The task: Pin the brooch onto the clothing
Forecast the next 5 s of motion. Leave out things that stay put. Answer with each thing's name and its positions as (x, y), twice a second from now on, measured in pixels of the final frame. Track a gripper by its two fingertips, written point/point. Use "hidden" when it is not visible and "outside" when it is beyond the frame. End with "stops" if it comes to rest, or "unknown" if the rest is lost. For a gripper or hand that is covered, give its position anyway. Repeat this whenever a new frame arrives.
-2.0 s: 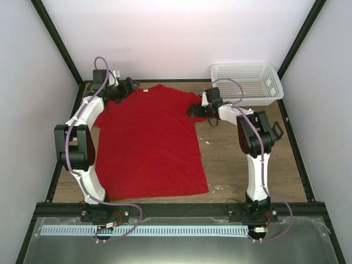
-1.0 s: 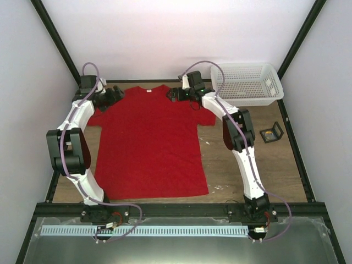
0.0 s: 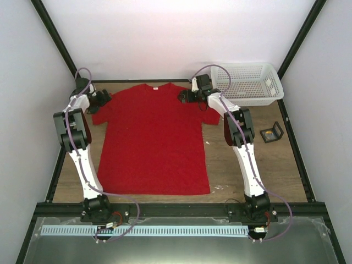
left gripper: (111, 95)/(111, 98) (124, 112)/(124, 115) (138, 130)/(138, 132) (135, 142)/(134, 145) (133, 145)/(132, 148) (125, 129)/(125, 132) (126, 113)/(126, 115) (135, 114)/(133, 116) (138, 117)/(137, 119) stops
right gripper: (178, 96)/(179, 98) (175, 116)/(176, 118) (172, 136)/(173, 138) (180, 154)/(180, 156) (179, 161)/(179, 164) (185, 160)/(186, 163) (221, 140)/(221, 143) (250, 127)/(249, 130) (258, 128)/(257, 131) (260, 129)/(259, 132) (262, 130)/(261, 133)

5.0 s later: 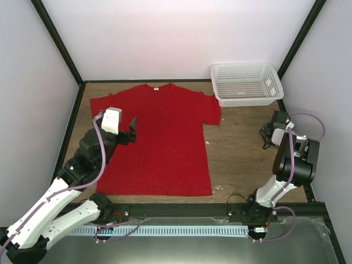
round brooch: hidden hidden hidden hidden hidden hidden hidden hidden hidden (210, 130) (191, 143)
left gripper: (136, 117)/(135, 119) (136, 117)/(135, 119) (136, 117)/(135, 119) (136, 117)/(136, 119) (136, 117)/(136, 119) (136, 117)/(136, 119) (136, 117)/(136, 119) (137, 117)/(136, 119) (136, 116)/(136, 118) (135, 115)/(134, 117) (157, 128)/(157, 131)
right gripper: (262, 130)/(261, 133) (263, 130)/(262, 134) (264, 131)/(263, 134) (264, 132)/(263, 134) (264, 132)/(264, 134) (264, 132)/(264, 134) (265, 133)/(264, 134) (264, 132)/(263, 134) (250, 130)/(250, 132) (207, 130)/(207, 132) (188, 144)/(188, 146)

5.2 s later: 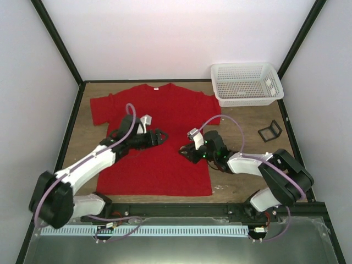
round brooch: (182, 148) (181, 149) (180, 150) (176, 151) (167, 151) (162, 154) (160, 156) (173, 144) (173, 148) (170, 154) (169, 156)
left gripper: (167, 134)/(167, 137) (174, 140)/(173, 143) (180, 146)/(179, 149) (177, 148)/(175, 150) (165, 148)/(165, 150) (159, 151)/(159, 153) (158, 154)/(158, 155) (161, 142)/(161, 144) (169, 140)/(169, 142) (170, 151)/(169, 153) (170, 152)/(169, 154)
right gripper: (179, 150)/(179, 152) (178, 151)/(178, 153) (177, 152)/(177, 154) (176, 152)/(176, 154) (176, 150)/(172, 165) (170, 150)/(168, 170) (163, 154)/(164, 161) (174, 146)/(175, 149) (174, 151)/(174, 152) (171, 156)/(172, 159) (171, 158)/(172, 160)

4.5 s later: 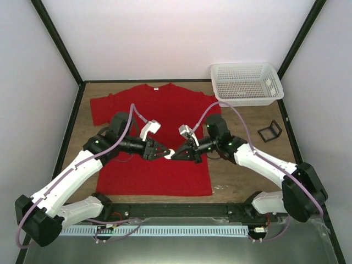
round brooch: (169, 154) (169, 156) (169, 157) (168, 154) (167, 149) (166, 146) stops
left gripper: (170, 151)/(169, 153) (170, 152)/(169, 154) (171, 152)/(170, 154) (169, 149)/(168, 151) (167, 144)/(166, 145) (166, 140)/(166, 142) stops
right gripper: (171, 157)/(172, 159) (171, 158)/(172, 160) (173, 155)/(172, 161) (177, 150)/(174, 162) (174, 146)/(172, 154) (167, 143)/(167, 145) (166, 143)/(166, 146) (166, 144)/(166, 146) (167, 146)/(167, 148) stops

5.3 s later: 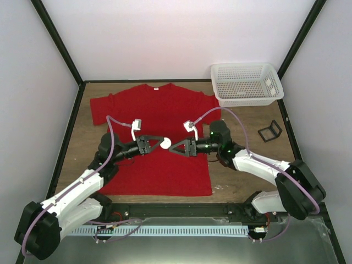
round brooch: (166, 143) (167, 144) (168, 146) (168, 146) (169, 147) (169, 147) (170, 146) (173, 139) (175, 136) stops
left gripper: (163, 139)/(163, 140) (165, 140)/(165, 142) (167, 140)/(167, 142) (167, 140)/(167, 142) (168, 141)/(168, 143) (169, 141)/(168, 143) (169, 141)/(169, 143) (170, 141)/(170, 143) (171, 139)/(171, 141) (172, 137)/(172, 139) (170, 136)/(170, 138)
right gripper: (169, 148)/(169, 150) (168, 146)/(168, 148) (169, 148)/(169, 150) (170, 149)/(170, 151) (171, 149)/(171, 151) (171, 148)/(171, 150) (172, 147)/(172, 149) (175, 142)/(175, 144) (176, 139)/(176, 141) stops

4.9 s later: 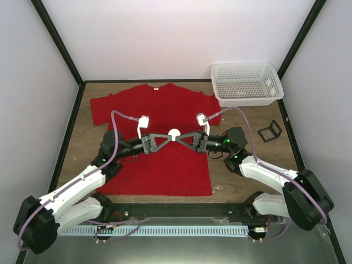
round brooch: (174, 135) (166, 134) (147, 131) (140, 129) (138, 124) (141, 120) (152, 126) (165, 141) (169, 147) stops
left gripper: (172, 136)/(172, 139) (163, 135)/(163, 138) (146, 132)/(146, 135) (140, 130)/(140, 133) (138, 125)/(138, 128) (141, 120)/(141, 123) (150, 126)/(150, 128) (163, 141)/(162, 143) (167, 146)/(166, 148) stops
right gripper: (175, 137)/(175, 140) (180, 133)/(175, 139) (172, 138)/(172, 141) (169, 134)/(170, 137) (176, 134)/(177, 137) (163, 120)/(163, 122) (162, 123)/(162, 126) (169, 134)/(169, 139) (170, 141)/(170, 144) stops

